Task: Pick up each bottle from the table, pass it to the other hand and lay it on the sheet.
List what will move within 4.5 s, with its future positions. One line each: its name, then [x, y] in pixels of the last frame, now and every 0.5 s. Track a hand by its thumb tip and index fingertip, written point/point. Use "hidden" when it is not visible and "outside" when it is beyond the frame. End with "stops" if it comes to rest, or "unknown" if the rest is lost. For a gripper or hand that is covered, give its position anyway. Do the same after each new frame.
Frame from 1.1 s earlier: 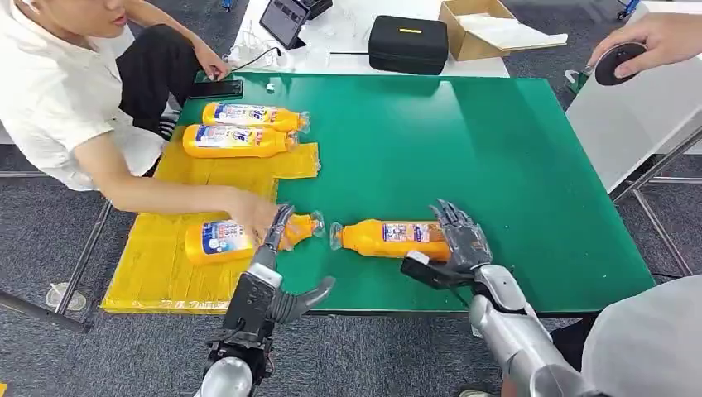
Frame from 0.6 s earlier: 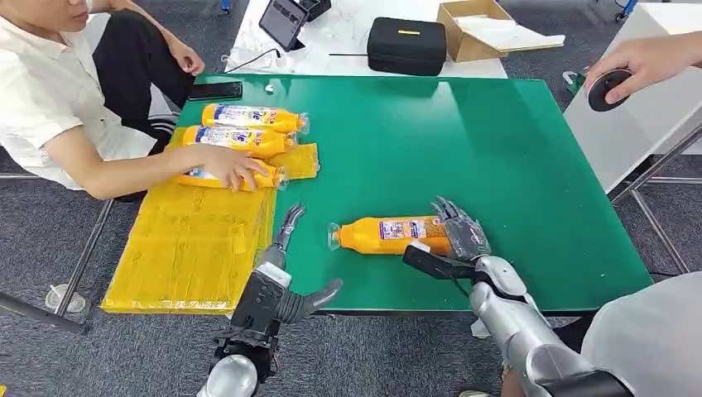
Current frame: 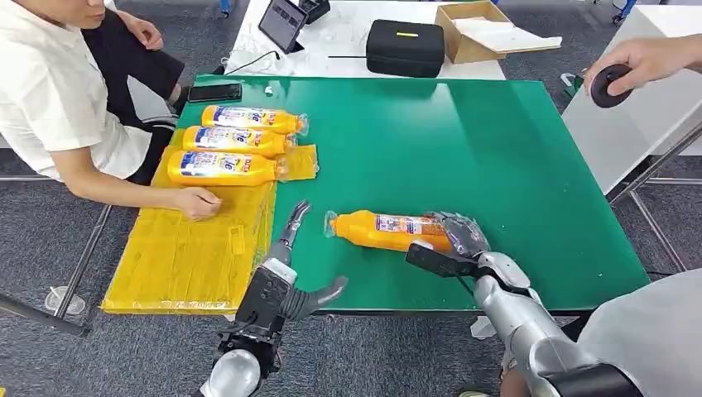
orange bottle: [393, 231] [384, 227] [371, 220] [320, 237] [277, 250] [267, 247] [208, 229] [187, 223] [214, 230] [240, 237]
white container with round black end: [612, 84] [689, 35] hidden hidden hidden hidden [693, 203] [683, 214] [666, 232] [649, 250]
left robot hand: [346, 279]/[307, 202] [343, 277]/[304, 204] [326, 295]/[294, 246] [321, 287]/[291, 233] [315, 279]/[287, 224] [305, 269]/[278, 227] [250, 240]/[205, 222] [225, 228]/[179, 217] [240, 238]/[212, 215] [255, 247]/[246, 213]
right robot hand: [428, 251]/[427, 214] [415, 253]/[418, 218] [392, 267]/[405, 219] [340, 287]/[354, 234] [297, 304]/[311, 245] [293, 305]/[303, 244] [314, 314]/[309, 254] [330, 320]/[316, 260] stops
human hand (seated person in white shirt) on the left: [219, 198]/[215, 207] [219, 197]/[215, 206] [223, 195]/[218, 204] [221, 193]/[218, 203] [219, 192]/[216, 202] [214, 190]/[211, 201] [187, 180]/[183, 190] [170, 173]/[166, 182] stops
human hand (seated person in white shirt) on the right: [145, 44]/[151, 48] [146, 46]/[152, 50] [171, 56]/[178, 60] [169, 58]/[176, 62] [166, 59]/[173, 64] [155, 59]/[162, 64] [152, 62]/[159, 66] stops
human hand (second person) on the right: [610, 91]/[585, 84] [671, 60]/[654, 38] [691, 104]/[679, 93] outside outside outside [661, 186]/[635, 227] [646, 189]/[621, 226] [622, 192]/[599, 224] [597, 196]/[576, 222]

